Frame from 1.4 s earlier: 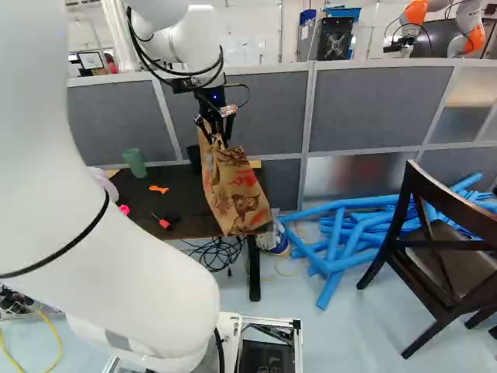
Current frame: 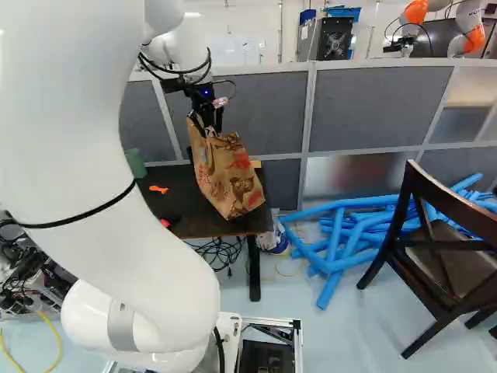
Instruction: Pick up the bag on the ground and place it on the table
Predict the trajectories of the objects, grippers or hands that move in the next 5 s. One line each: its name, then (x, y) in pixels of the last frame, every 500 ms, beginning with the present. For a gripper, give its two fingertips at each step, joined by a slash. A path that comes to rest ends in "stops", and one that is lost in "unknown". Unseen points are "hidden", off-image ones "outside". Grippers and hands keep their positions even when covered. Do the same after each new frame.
brown paper bag: (226, 173) (220, 172) (214, 171) (211, 174) (211, 178) (212, 182) (212, 186) stops
black gripper with orange fingertips: (210, 145)/(215, 144) (204, 147)/(209, 145) (198, 148)/(203, 146) (196, 152)/(200, 150) (196, 157)/(201, 155) (197, 162)/(203, 160) (187, 165)/(211, 158) (180, 165)/(216, 155) (179, 163)/(215, 152) (178, 158)/(213, 146) (175, 153)/(210, 140)

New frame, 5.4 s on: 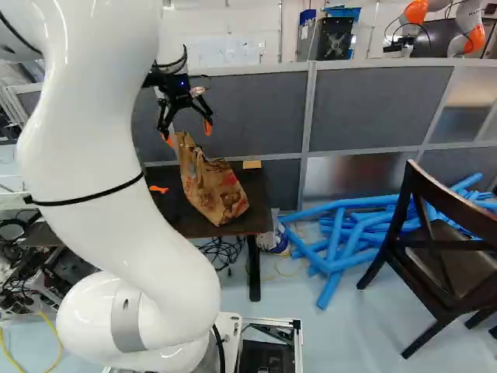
brown paper bag: (213, 188) (213, 188) (214, 184) (218, 175) (222, 166) (227, 159) (231, 152) stops

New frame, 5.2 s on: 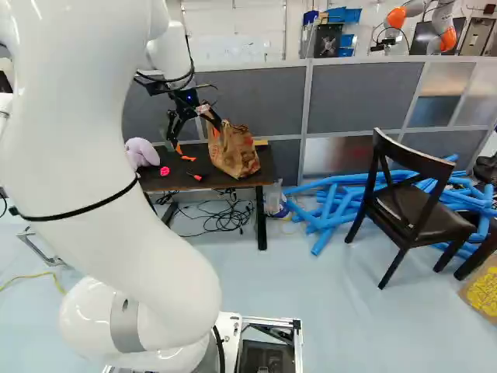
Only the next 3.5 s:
black gripper with orange fingertips: (182, 155)/(217, 139) (189, 160)/(223, 143) (196, 166)/(231, 149) (205, 172)/(237, 155) (211, 179)/(242, 163) (217, 185)/(247, 171) (219, 191)/(248, 178) (220, 194)/(249, 182)

